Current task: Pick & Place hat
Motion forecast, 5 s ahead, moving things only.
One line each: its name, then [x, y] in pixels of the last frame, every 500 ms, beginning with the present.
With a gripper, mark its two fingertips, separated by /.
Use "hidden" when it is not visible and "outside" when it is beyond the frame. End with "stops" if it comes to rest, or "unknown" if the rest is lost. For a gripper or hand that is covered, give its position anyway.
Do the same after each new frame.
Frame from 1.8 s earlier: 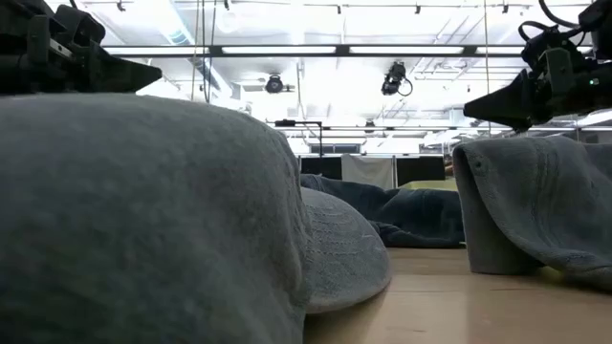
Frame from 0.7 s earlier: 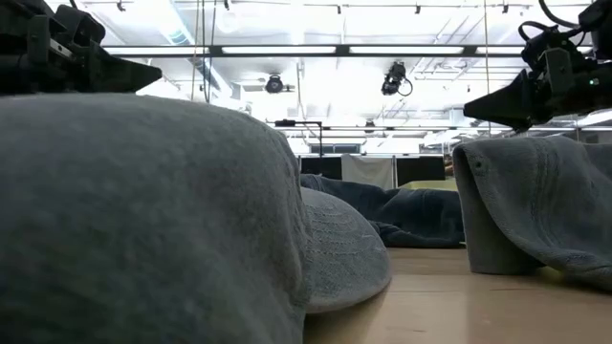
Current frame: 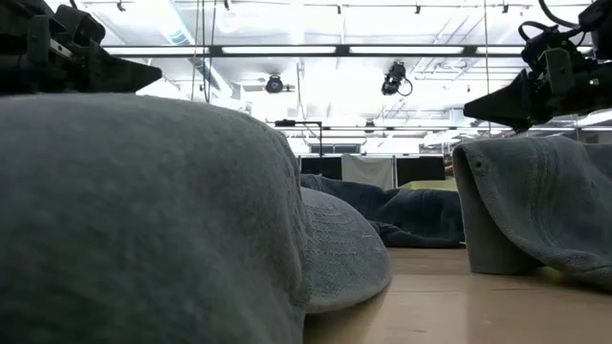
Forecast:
robot's left gripper: [162, 73]/[162, 72] [162, 73]/[162, 73] [162, 73]/[162, 73] [162, 73]/[162, 73] [162, 73]/[162, 73] [162, 73]/[162, 73] [162, 73]/[162, 72] [159, 45]/[159, 45] [159, 23]/[156, 17] [173, 51]/[174, 42] [203, 78]/[205, 70]

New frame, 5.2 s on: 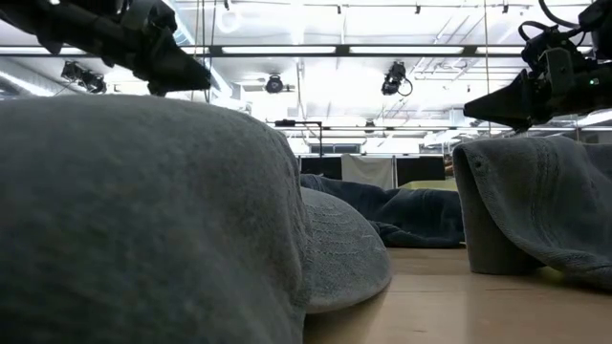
robot's left gripper: [211, 84]/[211, 75] [166, 63]/[161, 53] [75, 119]/[67, 110] [61, 158]/[47, 150] [49, 187]/[32, 186] [47, 196]/[46, 196] [65, 89]/[65, 88] [197, 72]/[198, 71] [218, 132]/[219, 132] [213, 127]/[215, 127] [184, 131]/[186, 131]

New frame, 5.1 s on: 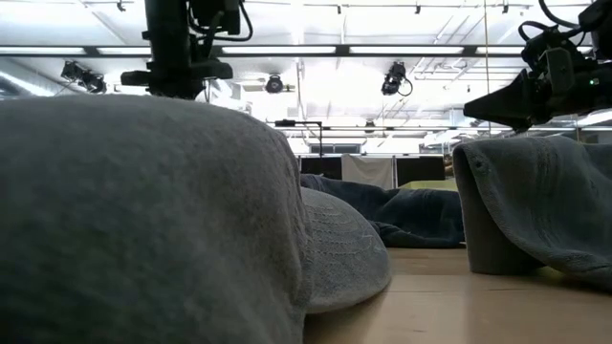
robot's left gripper: [182, 131]/[184, 131] [180, 131]/[186, 131] [221, 114]/[227, 112] [258, 141]/[259, 141] [245, 154]/[245, 154] [215, 161]/[215, 161] [187, 162]/[187, 162] [250, 124]/[251, 124] [315, 151]/[321, 146] [330, 177]/[338, 175] [311, 204]/[320, 206]

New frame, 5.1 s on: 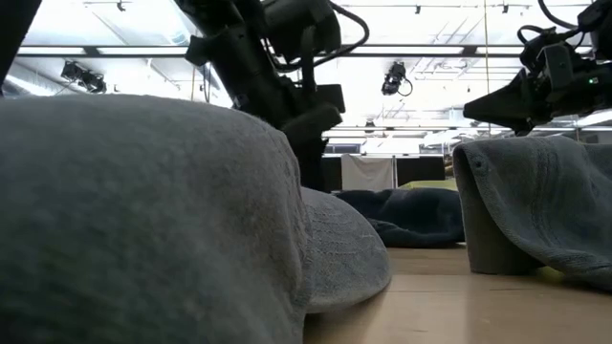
navy blue cap: [379, 216] [336, 182] [208, 76] [121, 80] [73, 69] [103, 82] [101, 82] [119, 111] hidden hidden hidden
robot's left gripper: [314, 207]/[322, 208] [299, 142]/[300, 142] [183, 63]/[183, 62] [107, 73]/[107, 73] [80, 70]/[80, 70] [108, 77]/[108, 77] [101, 74]/[101, 74] [113, 114]/[113, 114] [162, 127]/[163, 127] [179, 129]/[179, 129] [193, 125]/[193, 125]
robot's right gripper: [465, 108]/[464, 113] [464, 112]/[463, 117] [464, 113]/[463, 118] [464, 113]/[463, 118] [464, 113]/[463, 118] [464, 113]/[463, 118] [464, 113]/[463, 118] [464, 113]/[463, 118] [464, 113]/[463, 118] [464, 112]/[463, 118] [458, 84]/[458, 85]

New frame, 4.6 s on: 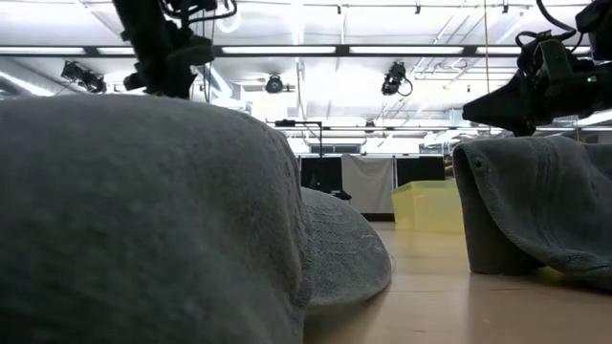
navy blue cap: hidden hidden hidden [237, 158] [236, 153] [235, 150] [237, 145] [239, 141] [239, 141] [237, 140] [233, 138]
robot's left gripper: [189, 124]/[189, 124] [193, 125]/[193, 125] [204, 120]/[205, 120] [208, 119]/[208, 119] [223, 141]/[224, 141] [215, 152]/[215, 152] [188, 157]/[189, 157] [186, 158]/[186, 158] [171, 150]/[174, 148] [217, 111]/[222, 111] [222, 141]/[223, 141]
robot's right gripper: [463, 109]/[463, 115] [455, 84]/[455, 85] [409, 75]/[409, 75] [329, 150]/[329, 150] [297, 163]/[297, 163] [289, 159]/[289, 159] [280, 147]/[280, 147] [272, 138]/[272, 138] [288, 158]/[288, 158] [269, 143]/[269, 143] [274, 149]/[274, 149]

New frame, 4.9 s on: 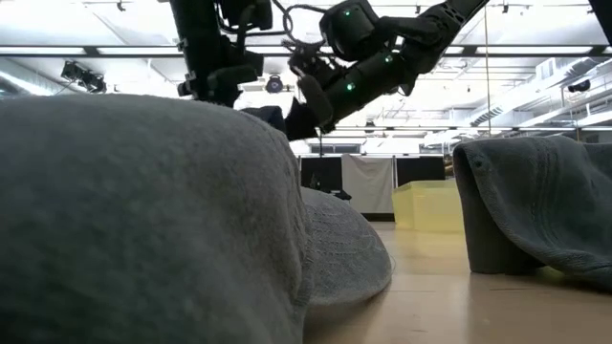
navy blue cap: [233, 138] [233, 138] [233, 138] [223, 139] [212, 138] [210, 132] stops
gray cap: [553, 209] [553, 209] [553, 209] [553, 209] [553, 209] [553, 209] [553, 209] [553, 209] [553, 209] [539, 212] [526, 182]
robot's left gripper: [226, 137]/[228, 138] [179, 151]/[179, 151] [225, 137]/[225, 137] [202, 173]/[202, 173] [211, 150]/[211, 150] [222, 87]/[222, 87] [224, 90]/[228, 88] stops
robot's right gripper: [267, 141]/[267, 141] [279, 155]/[279, 155] [276, 152]/[276, 152] [278, 156]/[278, 156] [280, 151]/[280, 151] [358, 84]/[358, 85] [454, 77]/[434, 95] [588, 163]/[550, 184] [599, 119]/[560, 148] [583, 180]/[549, 190] [516, 172]/[512, 172]

